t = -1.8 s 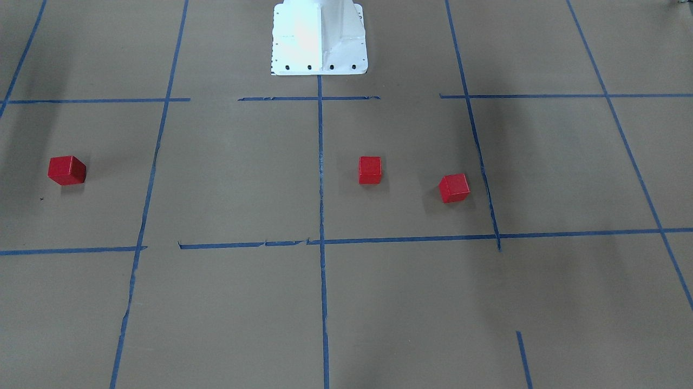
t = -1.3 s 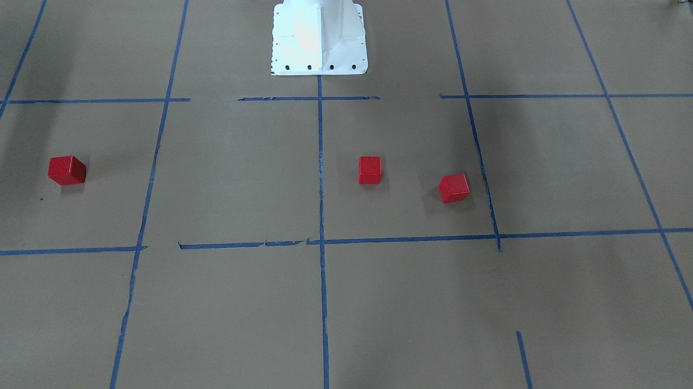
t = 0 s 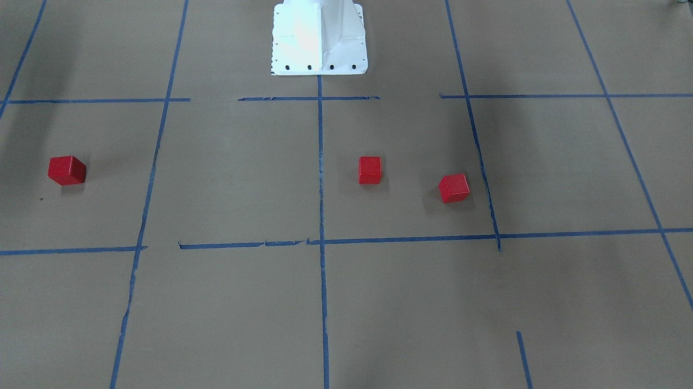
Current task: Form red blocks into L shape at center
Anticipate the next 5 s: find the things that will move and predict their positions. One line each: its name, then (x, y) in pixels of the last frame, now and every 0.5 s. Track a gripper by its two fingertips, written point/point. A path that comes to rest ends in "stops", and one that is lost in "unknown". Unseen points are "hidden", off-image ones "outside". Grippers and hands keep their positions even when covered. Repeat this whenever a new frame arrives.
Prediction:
red block: (67, 170) (67, 170) (67, 170) (67, 170) (67, 170) (68, 170) (69, 171) (132, 158) (220, 139) (305, 123) (323, 133)
robot's right gripper: outside outside outside (25, 132)/outside (78, 156)/(40, 159) (85, 163)/(46, 165) (83, 167)/(51, 169) (103, 161)/(81, 164) (218, 143)/(199, 145) (321, 126)/(300, 125) (342, 138)/(322, 136)

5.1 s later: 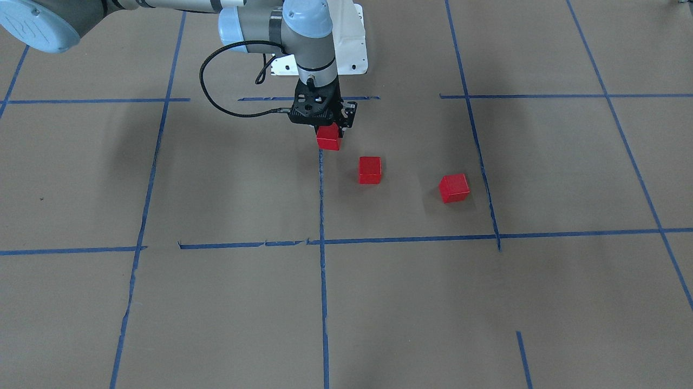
robot's left gripper: outside outside outside outside outside (680, 132)/(641, 120) (556, 141)/(522, 129) (430, 142)/(396, 130) (393, 148)/(358, 141) (383, 161)/(348, 156) (388, 171)/(353, 168)
robot's right gripper: (341, 140)/(321, 138) (335, 142)/(314, 140) (332, 144)/(312, 142) (337, 141)/(309, 140) (338, 122)/(300, 122) (292, 98)/(251, 100) (222, 86)/(180, 88) (195, 85)/(152, 86) stops

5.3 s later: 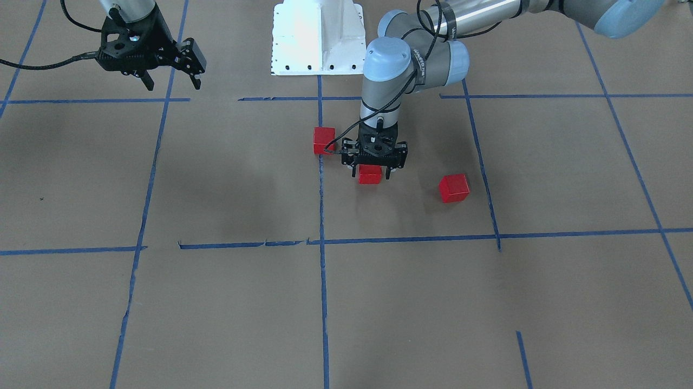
red block: (370, 170) (353, 164) (336, 158) (325, 154) stops
robot's left gripper: (387, 176)/(355, 174) (369, 178)/(347, 178) (343, 170)/(321, 169) (334, 162)/(313, 162) (334, 162)/(313, 162) (340, 160)/(309, 161) (338, 156)/(300, 154) (389, 182)/(349, 181) (463, 199)/(424, 200) (485, 191)/(449, 194) (482, 186)/(449, 193)

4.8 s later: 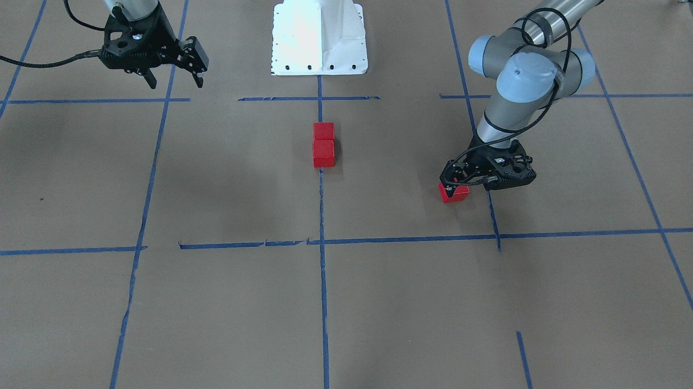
red block: (454, 188) (454, 188) (454, 188) (453, 189) (434, 177) (406, 160) (375, 148) (362, 149) (356, 153) (349, 152) (347, 152)
robot's left gripper: (484, 187)/(450, 193) (475, 186)/(441, 192) (467, 187)/(440, 192) (463, 190)/(443, 194) (450, 173)/(433, 183) (395, 141)/(389, 158) (374, 135)/(375, 152) (364, 144)/(366, 161) (357, 146)/(359, 163) (352, 144)/(354, 161) (350, 145)/(353, 162)

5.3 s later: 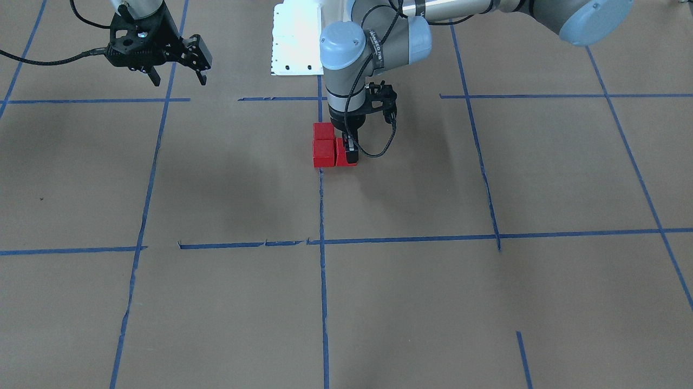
robot's left gripper: (350, 144)/(352, 161) (343, 135)/(347, 164) (340, 134)/(344, 164) (363, 128)/(354, 157) (418, 131)/(395, 153) (511, 140)/(476, 155) (612, 156)/(570, 163) outside/(660, 163) outside outside outside
robot's right gripper: (203, 84)/(161, 85) (203, 84)/(161, 85) (203, 84)/(160, 85) (195, 83)/(153, 83) (147, 89)/(104, 85) (77, 100)/(30, 94) (5, 93)/outside outside outside stops

